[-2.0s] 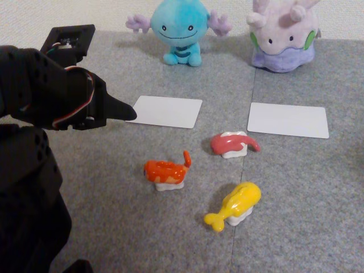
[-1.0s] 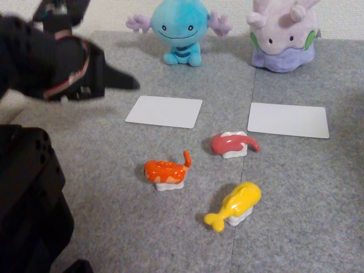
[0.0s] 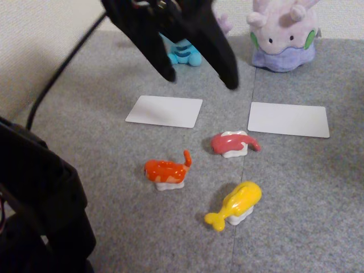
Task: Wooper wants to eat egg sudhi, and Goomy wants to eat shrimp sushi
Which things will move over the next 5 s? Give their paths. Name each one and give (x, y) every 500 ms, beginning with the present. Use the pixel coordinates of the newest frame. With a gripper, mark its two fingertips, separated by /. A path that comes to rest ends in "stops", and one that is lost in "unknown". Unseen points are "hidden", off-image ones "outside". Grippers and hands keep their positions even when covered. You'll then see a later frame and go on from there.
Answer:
yellow egg sushi figure: (235, 206) (235, 206) (235, 206) (233, 193) (227, 160) (220, 127) (180, 73) (144, 43) (150, 71) (156, 100) (157, 104)
gripper: (174, 80)/(213, 85) (213, 149)/(255, 165) (240, 186)/(280, 206) (228, 207)/(266, 228) (234, 206)/(242, 211) (234, 178)/(240, 180) (180, 64)/(186, 64) (150, 38)/(155, 38) (163, 87)/(168, 88) (161, 110)/(165, 110) (155, 110)/(169, 112)

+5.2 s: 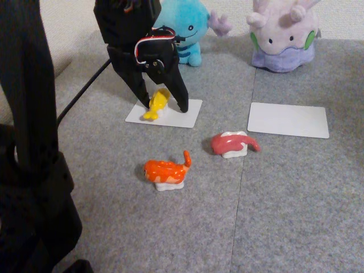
orange shrimp sushi figure: (168, 172) (168, 172) (168, 172) (168, 172) (168, 172) (168, 172) (168, 172) (168, 172) (167, 171) (163, 160) (163, 123)
gripper: (155, 110)/(176, 112) (140, 36)/(168, 37) (105, 15)/(141, 1) (119, 85)/(149, 65) (103, 155)/(125, 136) (153, 147)/(168, 123) (160, 176)/(175, 156) (157, 197)/(171, 179) (162, 201)/(171, 189) (164, 198)/(167, 194) (143, 121)/(148, 118)

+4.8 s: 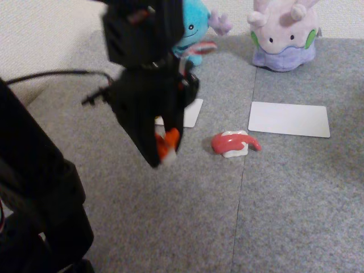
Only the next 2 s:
orange shrimp sushi figure: (161, 146) (167, 88) (188, 43) (258, 58) (292, 95)
gripper: (158, 165)/(163, 161) (135, 89)/(141, 85) (195, 58)/(202, 57) (271, 76)/(278, 76) (293, 109)/(299, 109)

